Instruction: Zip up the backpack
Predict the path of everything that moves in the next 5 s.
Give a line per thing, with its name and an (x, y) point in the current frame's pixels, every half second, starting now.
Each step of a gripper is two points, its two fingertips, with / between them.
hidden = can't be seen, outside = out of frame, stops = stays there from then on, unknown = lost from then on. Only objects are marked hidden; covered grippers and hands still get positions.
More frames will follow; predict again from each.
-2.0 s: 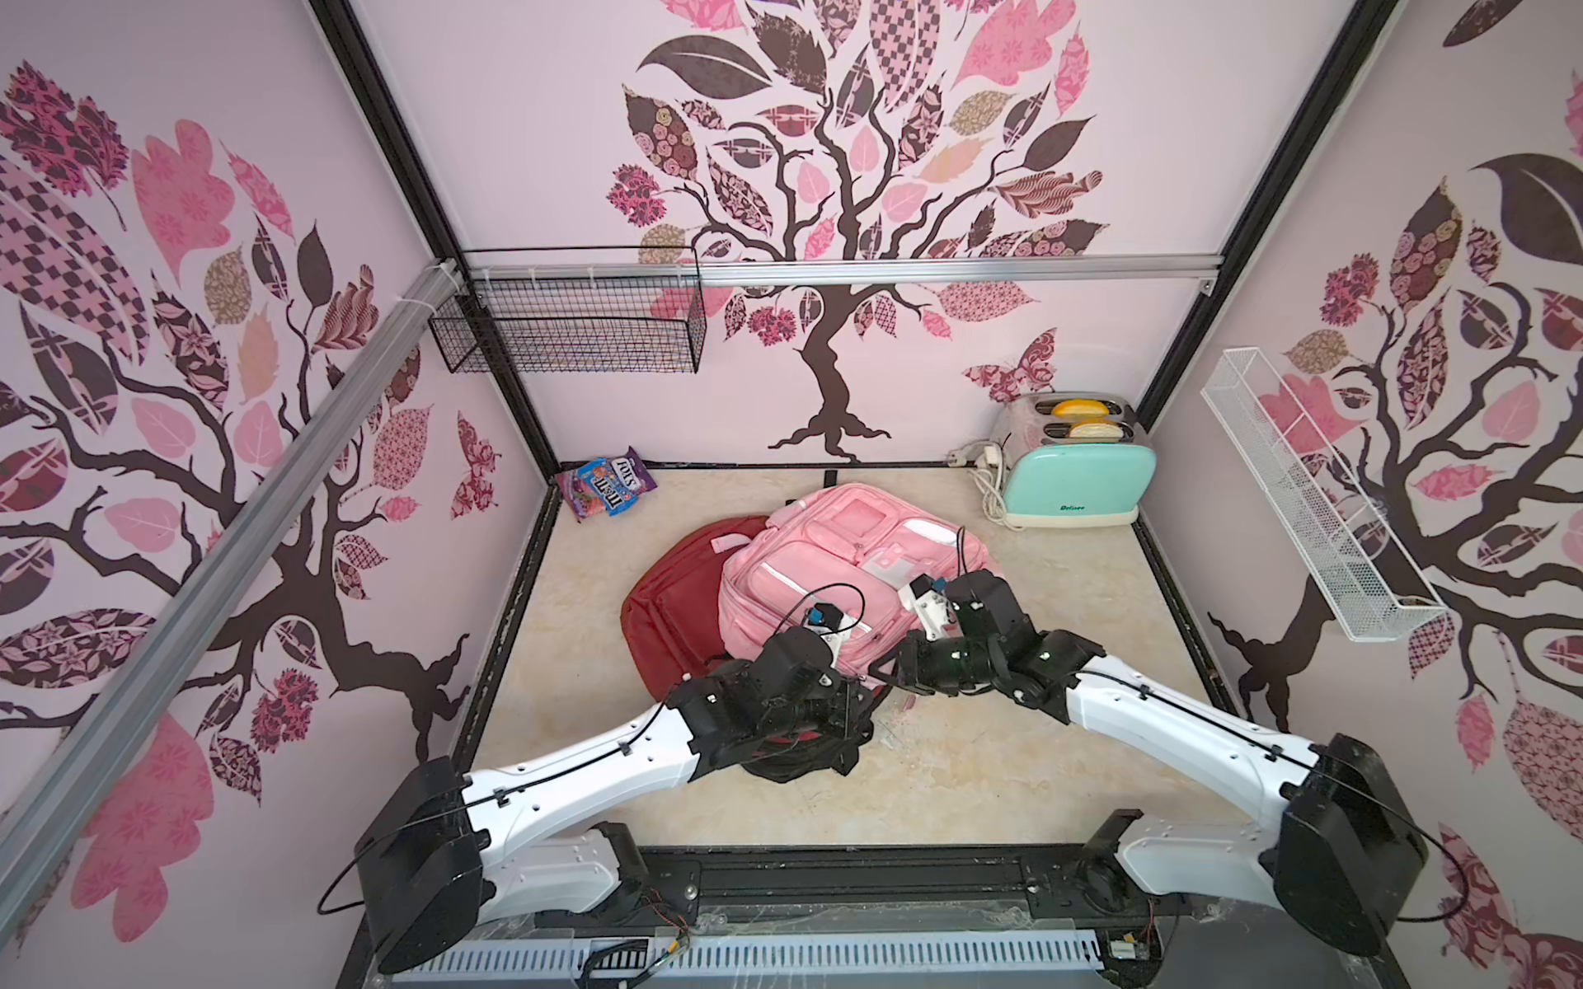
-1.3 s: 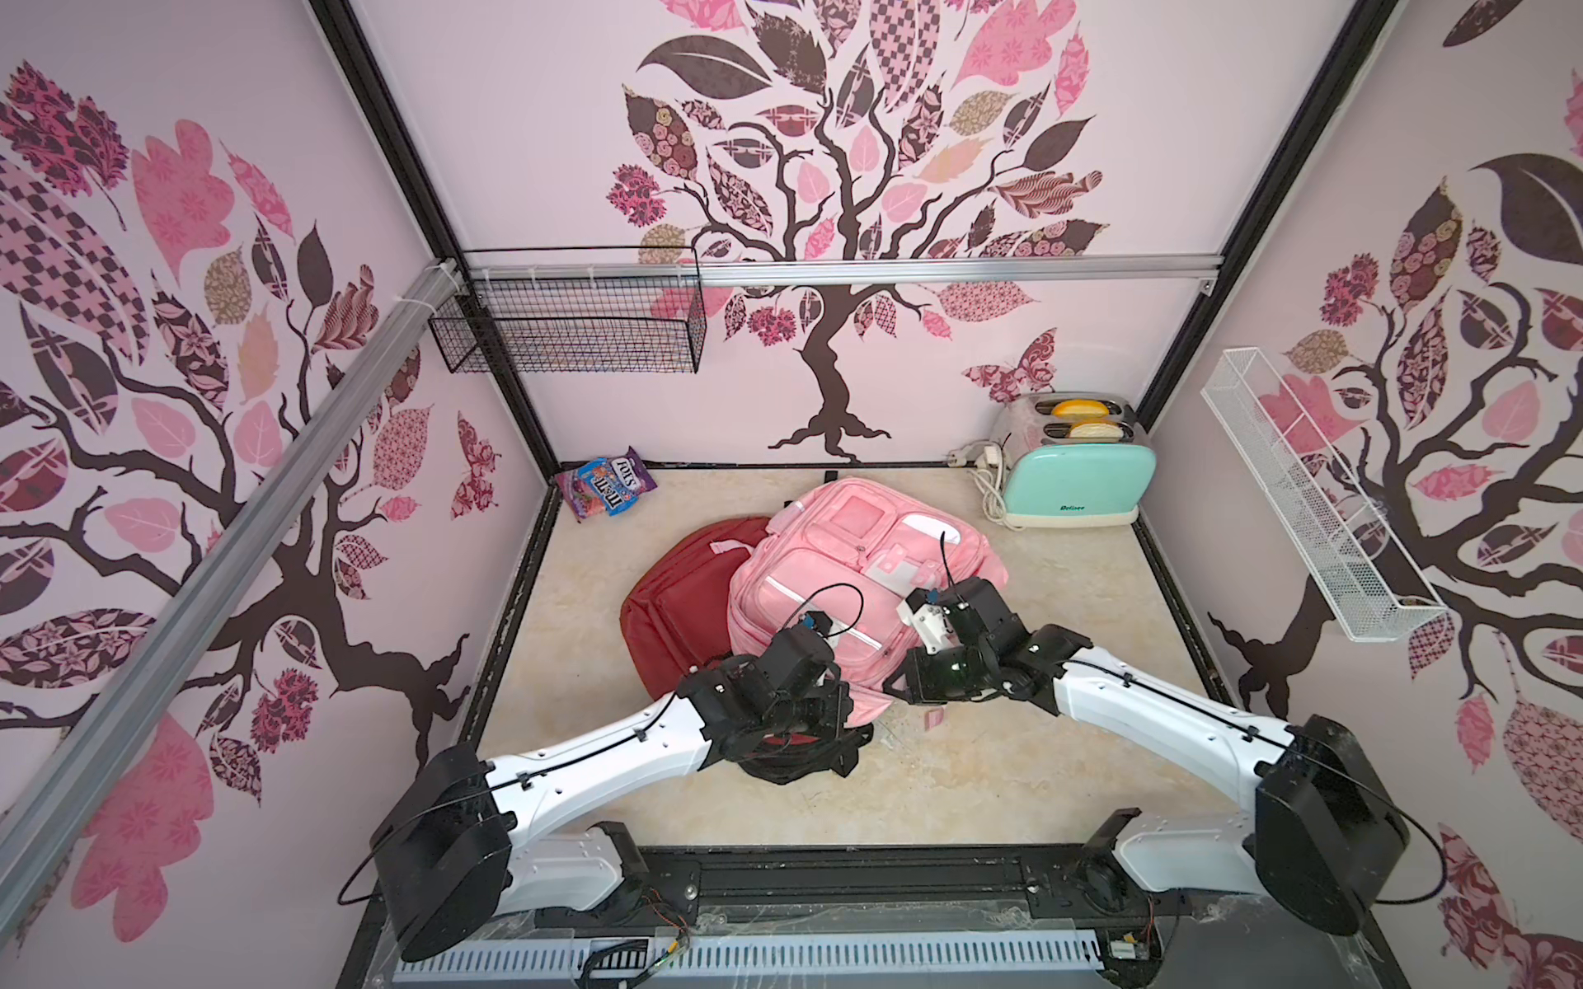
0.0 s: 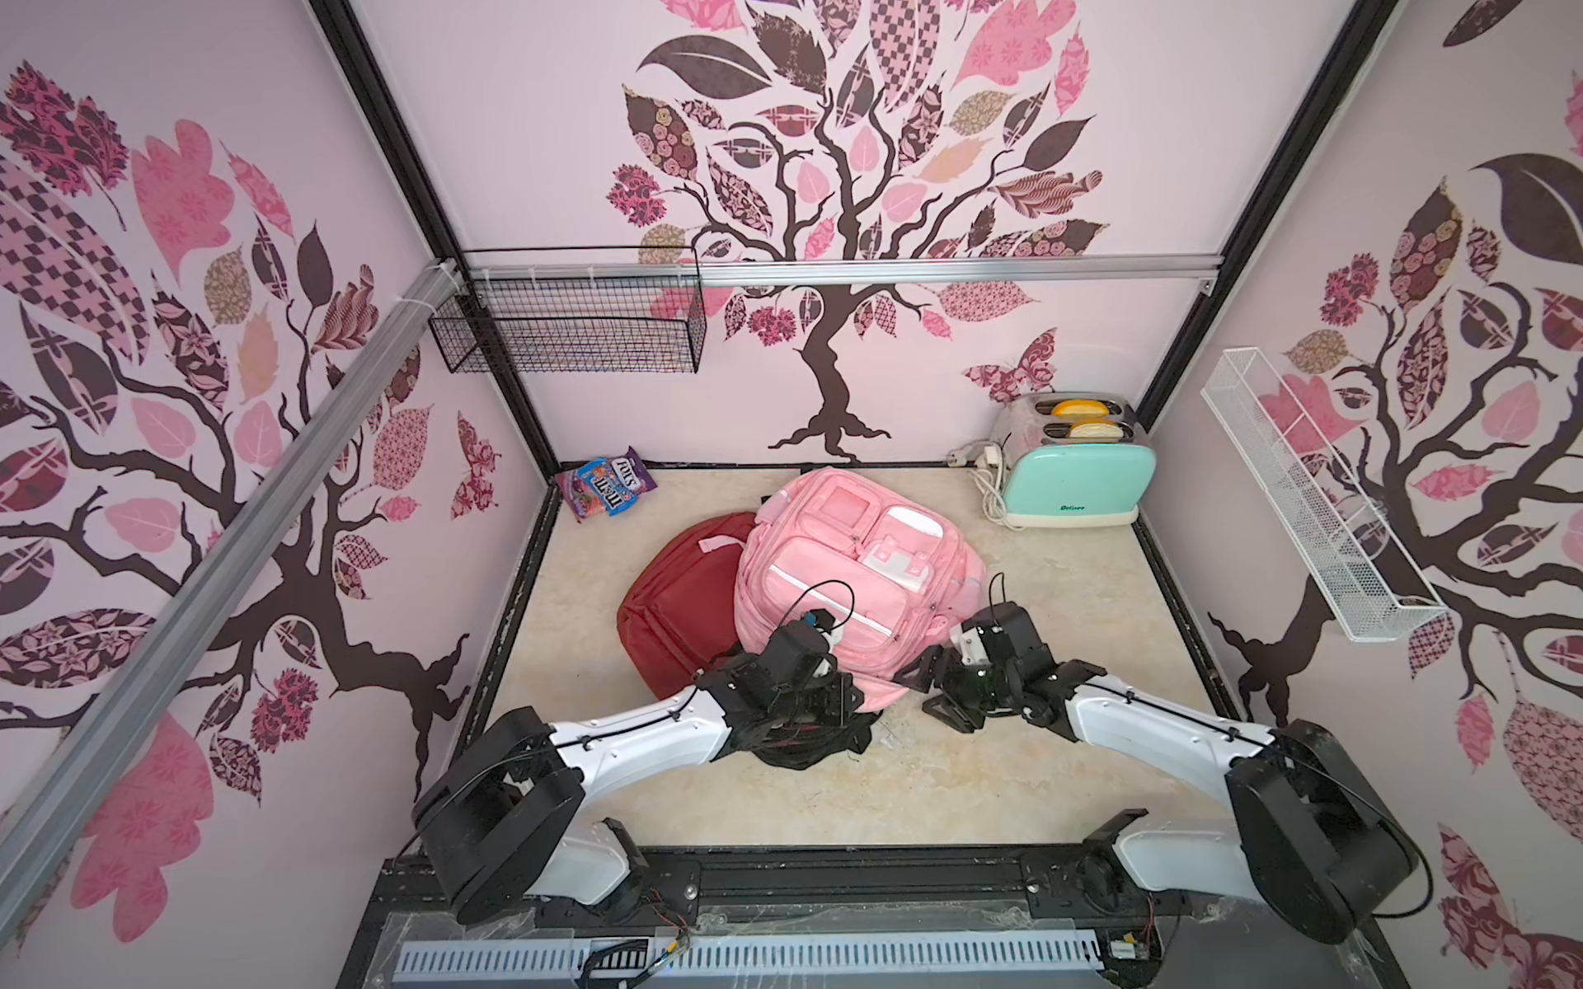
robot's left gripper: (858, 699)/(862, 699) (855, 702)/(859, 702) (860, 675)/(864, 675) (851, 684)/(855, 684) (825, 701)/(829, 702) (829, 705)/(833, 706) (846, 710)/(850, 710) (851, 714)/(855, 714) (854, 710)/(858, 710) (853, 691)/(856, 692) (826, 686)/(831, 686)
robot's right gripper: (894, 679)/(921, 708) (858, 679)/(872, 698) (868, 658)/(870, 660) (889, 668)/(892, 670) (905, 690)/(908, 692) (912, 686)/(925, 693) (908, 684)/(938, 722) (885, 683)/(910, 722) (896, 694)/(898, 696) (910, 672)/(912, 673) (923, 681)/(925, 682)

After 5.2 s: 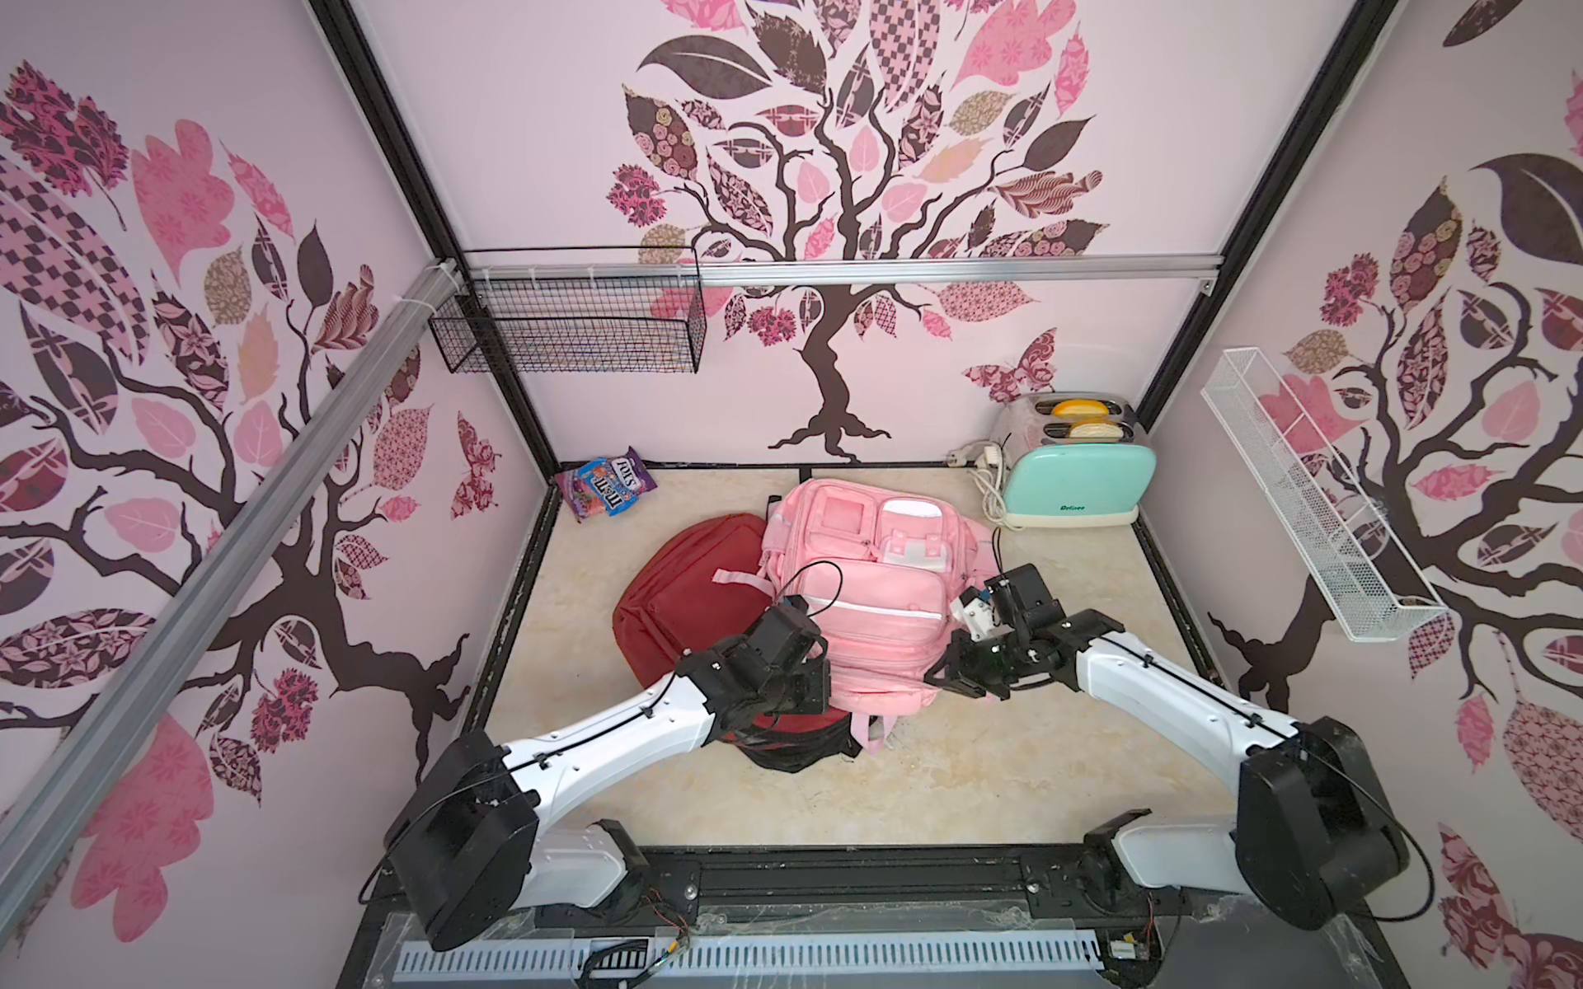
pink backpack: (876, 593) (877, 592) (878, 591) (871, 584) (855, 567) (821, 562) (833, 587) (842, 585) stops
dark red backpack: (742, 638) (742, 638) (742, 638) (741, 639) (737, 640) (730, 652) (732, 683) stops
robot's left gripper: (821, 685)/(825, 685) (826, 689)/(830, 689) (830, 689)/(834, 689) (831, 690)/(835, 690) (830, 640)/(834, 641) (818, 614)/(823, 615) (836, 685)/(841, 686) (850, 699)/(854, 700) stops
robot's right gripper: (927, 679)/(930, 680) (916, 670)/(941, 706) (883, 687)/(909, 732) (879, 691)/(886, 702) (872, 648)/(874, 651) (859, 621)/(861, 625) (893, 662)/(896, 664) (908, 665)/(912, 666) (915, 666)/(920, 667) stops

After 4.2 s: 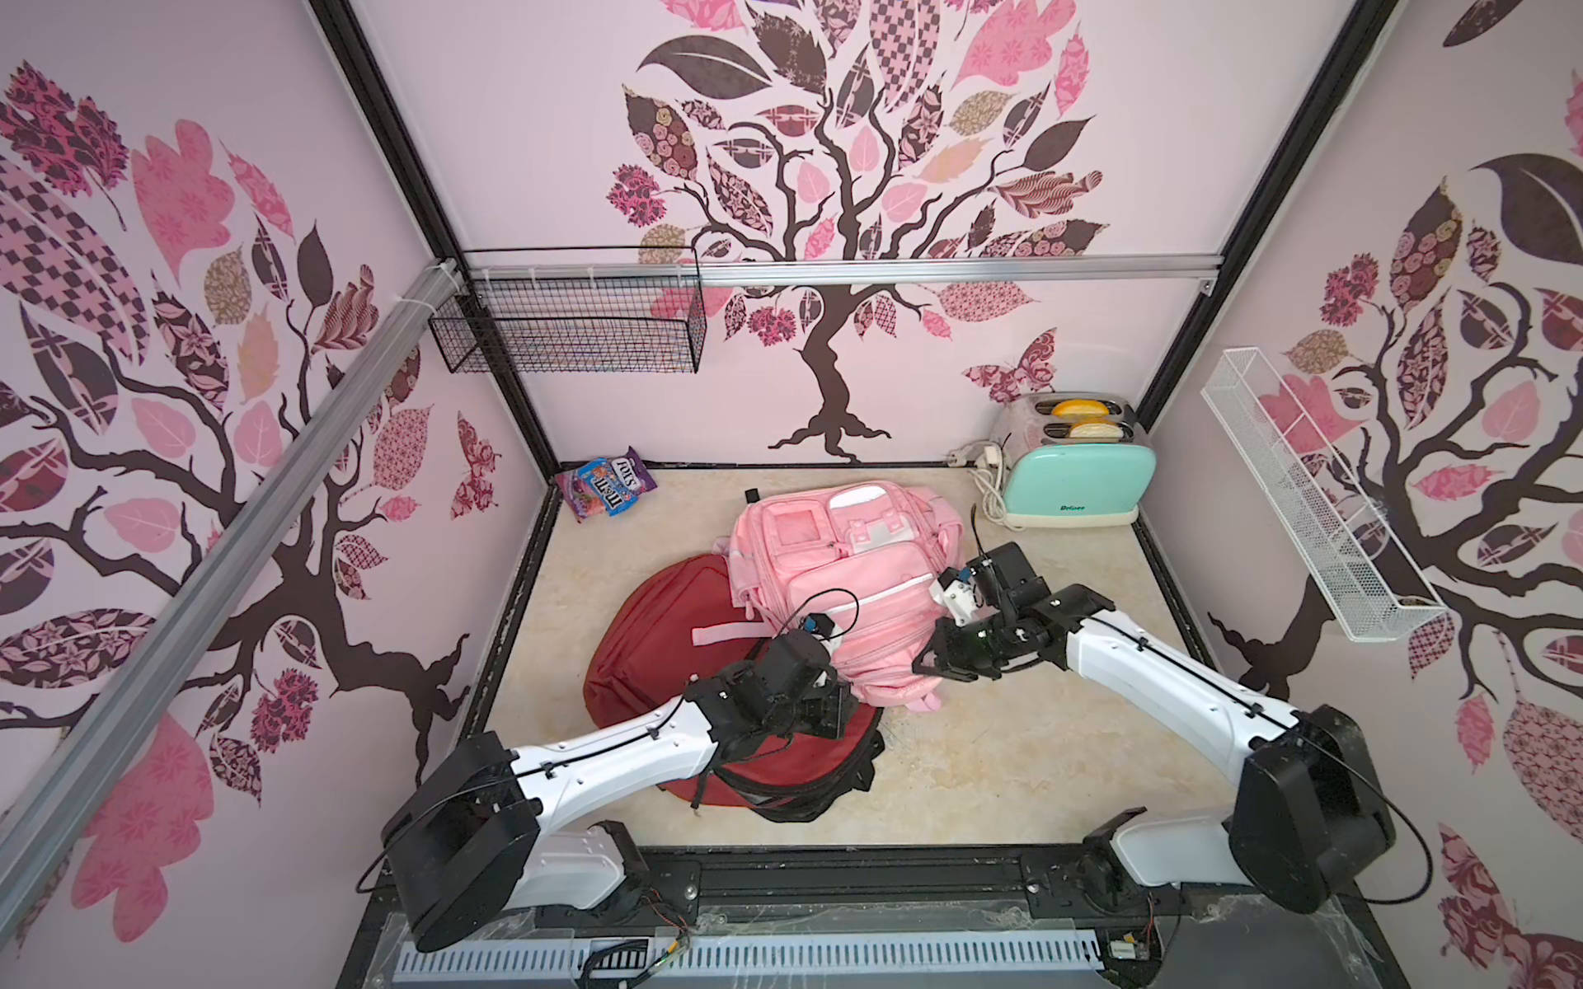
pink backpack: (848, 584) (851, 585) (854, 587) (856, 589) (855, 590) (854, 588) (857, 588) (859, 588) (881, 569) stops
robot's left gripper: (851, 704)/(855, 705) (848, 704)/(852, 705) (857, 712)/(861, 713) (862, 717)/(866, 718) (862, 716)/(866, 716) (854, 688)/(858, 688) (836, 687)/(840, 687) (846, 684)/(850, 684) (885, 591)/(889, 592) stops
robot's right gripper: (915, 666)/(920, 667) (917, 665)/(921, 666) (905, 656)/(936, 678) (896, 676)/(921, 709) (896, 694)/(898, 697) (907, 667)/(911, 669) (916, 674)/(920, 676) (904, 688)/(936, 718) (911, 744)/(944, 769) (858, 753)/(894, 777) (830, 745)/(833, 749)

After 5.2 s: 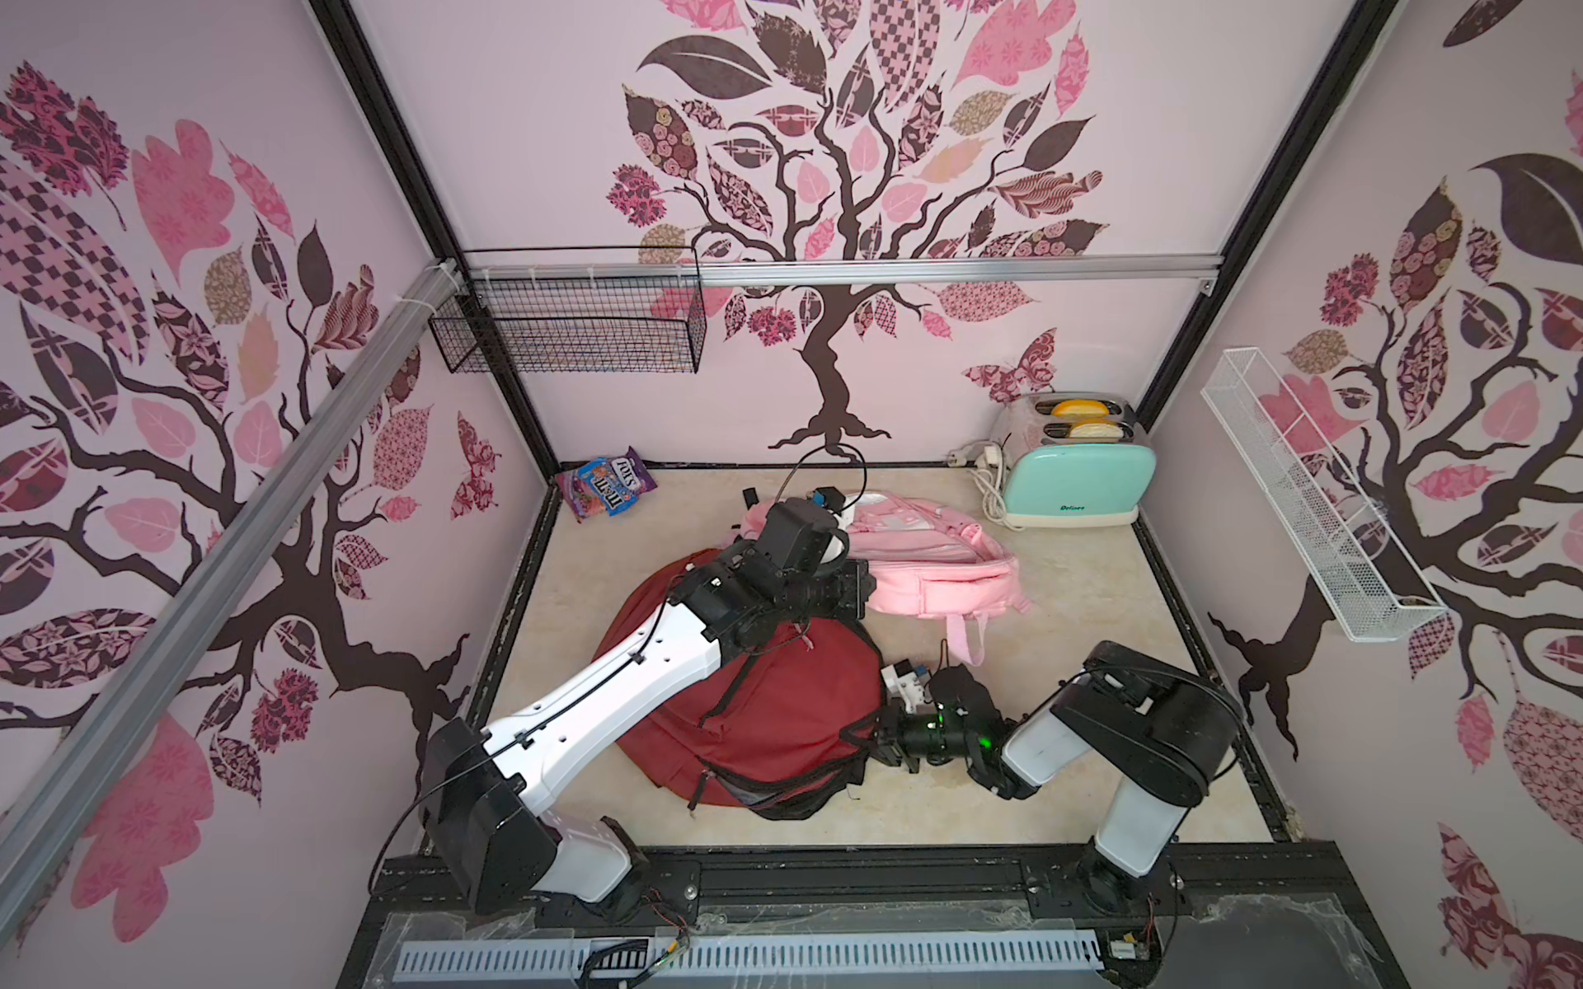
pink backpack: (883, 559) (850, 567) (817, 575) (816, 579) stops
dark red backpack: (735, 682) (758, 650) (782, 619) (796, 603) stops
robot's left gripper: (868, 581)/(873, 581) (837, 576)/(842, 577) (808, 680)/(813, 681) (861, 710)/(865, 711) (886, 711)/(890, 712) (905, 705)/(908, 706) (908, 710)/(912, 711) (908, 711)/(912, 712) (904, 701)/(908, 702) (888, 696)/(892, 696) (875, 694)/(879, 695)
robot's right gripper: (844, 733)/(846, 736) (949, 685)/(953, 690) (917, 636)/(921, 640) (936, 592)/(971, 615) (985, 569)/(1027, 600) (923, 687)/(959, 720) (911, 658)/(939, 691) (913, 674)/(915, 676) stops

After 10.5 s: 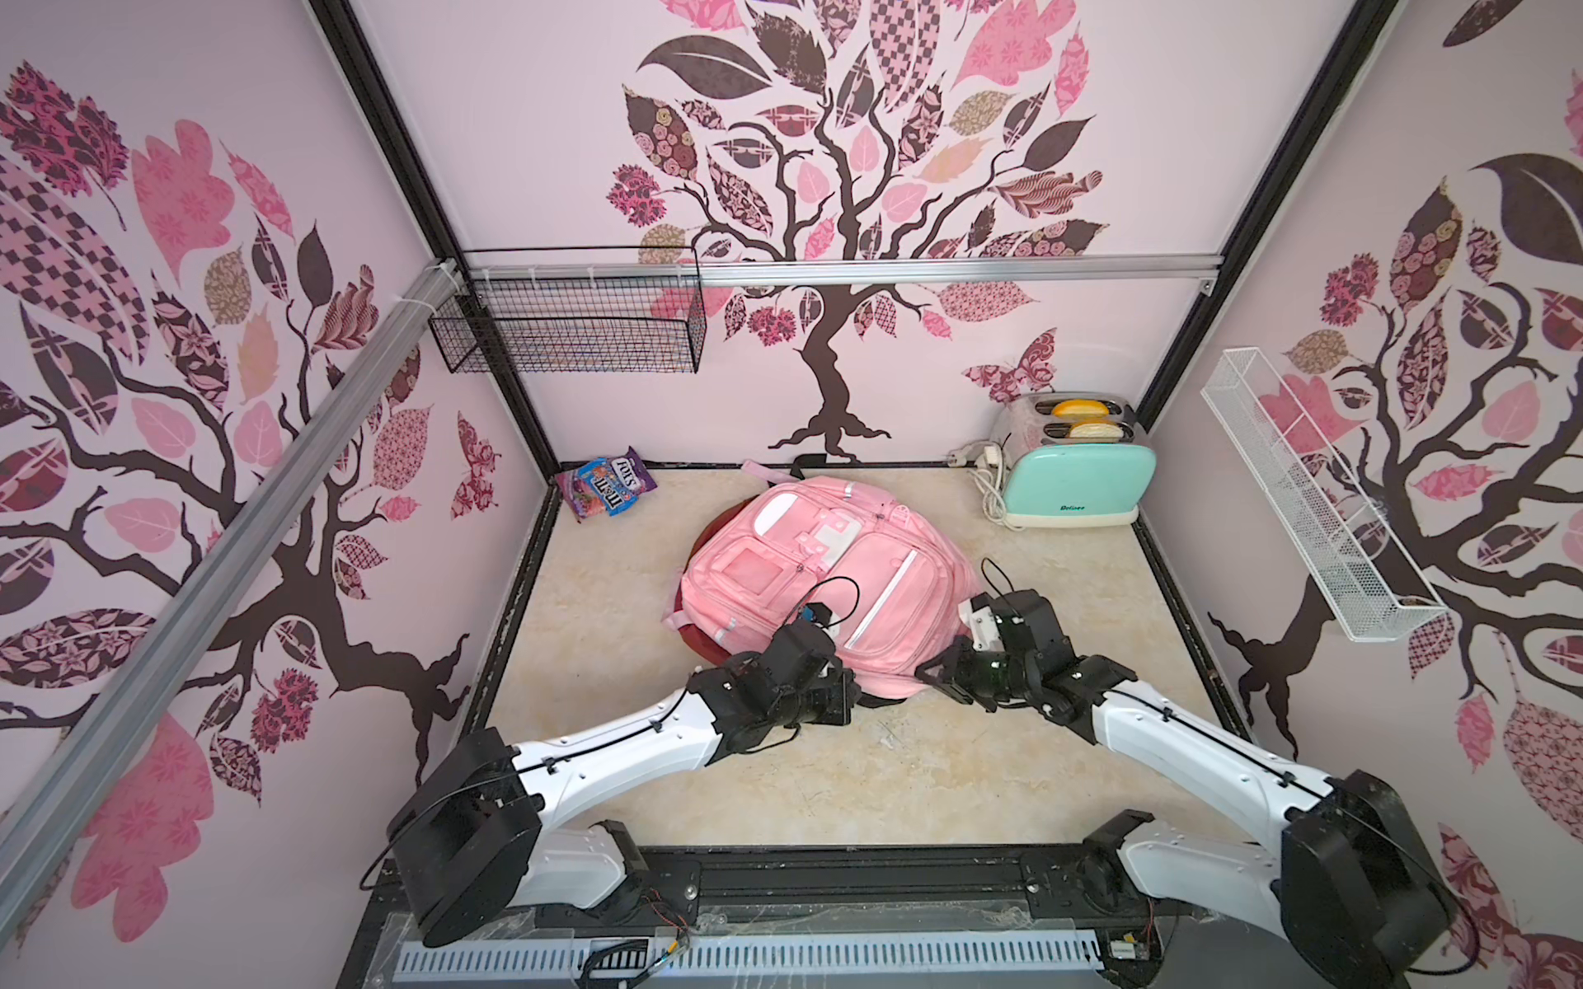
robot's left gripper: (853, 690)/(857, 690) (851, 689)/(855, 690) (849, 689)/(853, 689) (844, 688)/(848, 688) (842, 688)/(845, 688) (835, 684)/(839, 684) (830, 683)/(835, 683) (826, 682)/(830, 682) (819, 678)/(823, 677) stops

